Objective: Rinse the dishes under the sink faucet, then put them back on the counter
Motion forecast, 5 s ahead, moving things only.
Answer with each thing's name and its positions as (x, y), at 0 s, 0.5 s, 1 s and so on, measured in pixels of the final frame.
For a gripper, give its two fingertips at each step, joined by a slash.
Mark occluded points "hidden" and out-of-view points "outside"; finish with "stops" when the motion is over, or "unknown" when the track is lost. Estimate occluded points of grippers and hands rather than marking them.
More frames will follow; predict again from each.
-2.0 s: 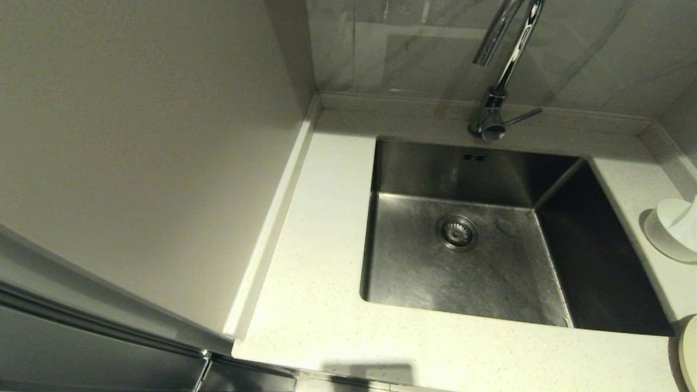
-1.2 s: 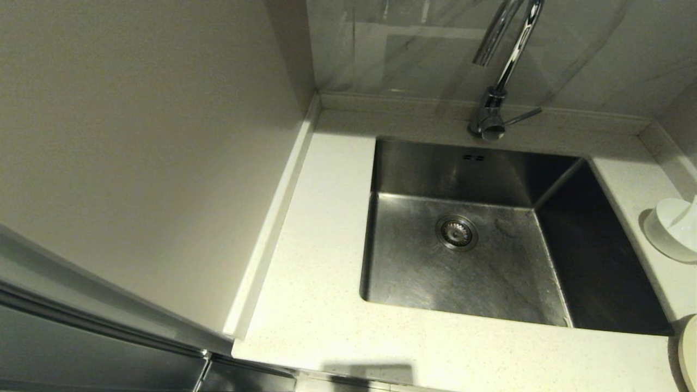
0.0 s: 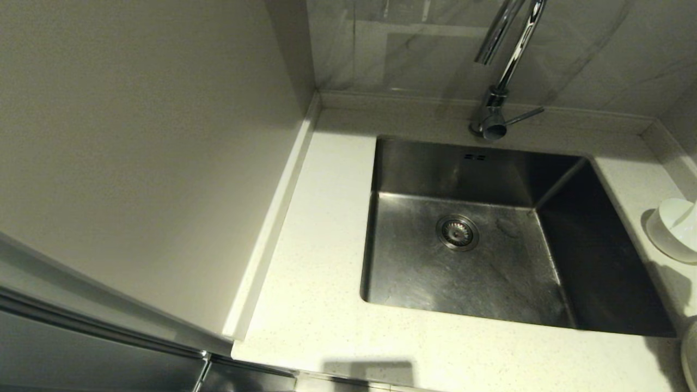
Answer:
robot's right gripper: outside outside outside outside outside (690, 338)/outside (684, 330)/outside (680, 338)/outside (678, 351)/outside (677, 360)/outside outside

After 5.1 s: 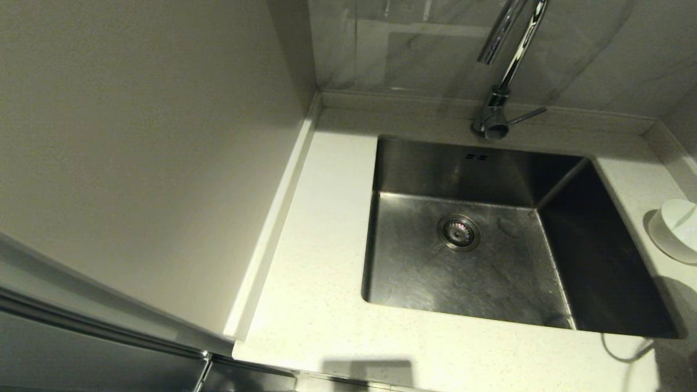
beige plate: hidden hidden (693, 303) (690, 247) (658, 205) (581, 206) (530, 210) (523, 198) (522, 213) (520, 229) (514, 232)
robot's right gripper: outside outside (678, 311)/(680, 311) (682, 276)/(684, 276) (620, 207)/(621, 206) (531, 212)/(532, 211) (478, 235)/(479, 234) (491, 203)/(492, 202) (493, 226)/(494, 226) (489, 241)/(501, 237) (481, 239)/(509, 228)

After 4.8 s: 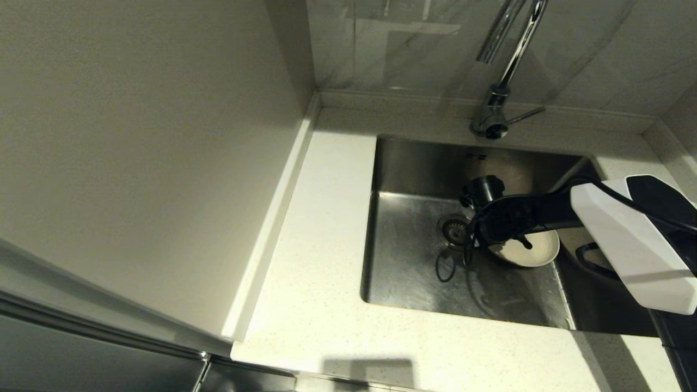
robot's right gripper: (483, 240)/(506, 231) (484, 228)/(519, 215) (539, 195)/(578, 183) (694, 179)/(696, 179) (674, 189)/(677, 190) (666, 182)/outside (680, 197)/outside (673, 205)/outside (667, 210)/outside (657, 215)/outside (646, 213)/outside

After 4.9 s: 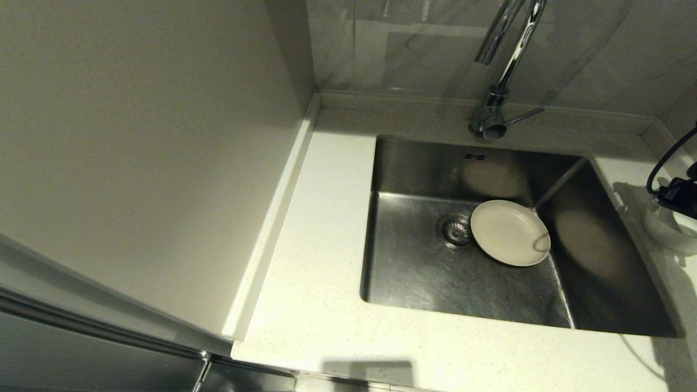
white soup spoon: (684, 219) (690, 221) (692, 223) (692, 221) (692, 211) (676, 195) (605, 171) (556, 212) (530, 233) (519, 239) (515, 239)
robot's right gripper: (647, 215)/outside (663, 218)/outside (685, 231)/(689, 232) (693, 218)/(696, 220) outside outside (596, 165)/(600, 165) (548, 207)/(551, 208) (521, 228)/(524, 228) (513, 230)/(518, 230) (502, 227)/(530, 225)

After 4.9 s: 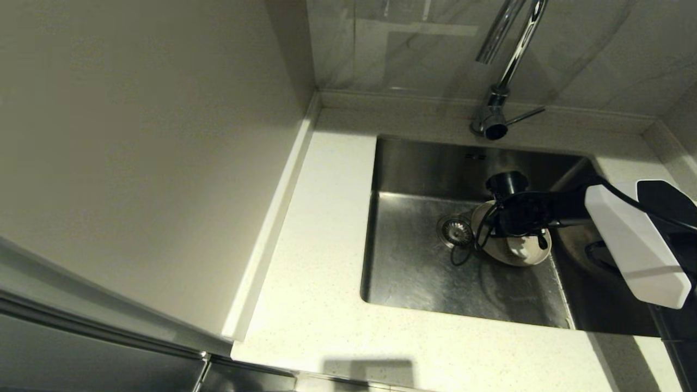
white bowl: hidden hidden (683, 230) (683, 230) (683, 230) (683, 230) (683, 230) (688, 233) (671, 196) (644, 138) (616, 81)
robot's right gripper: (502, 231)/(526, 229) (512, 202)/(551, 199) (593, 199)/(595, 199) (671, 183)/(687, 181) (656, 202)/outside (641, 208)/outside (645, 217)/outside (674, 224)/(676, 224) (648, 213)/(649, 213) (579, 131)/(580, 131) (613, 50)/(613, 52)

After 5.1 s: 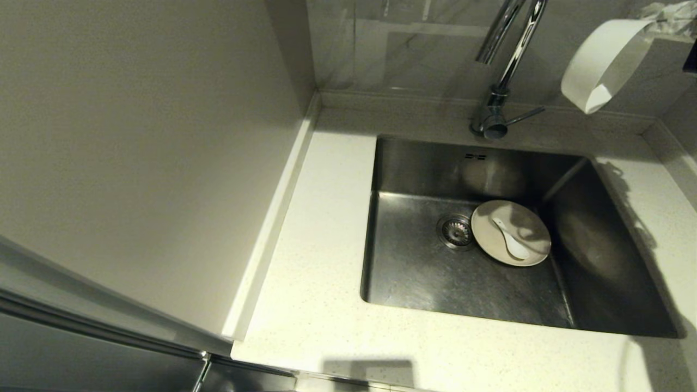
white bowl: (609, 65) (610, 6) hidden hidden hidden hidden (658, 84) (651, 183) (595, 206) (533, 204) (490, 210)
robot's right gripper: (633, 29)/(632, 31) outside outside outside outside outside outside (641, 182)/(642, 184) (560, 202)/(561, 202) (518, 205)/(519, 204) (480, 227)/(480, 226)

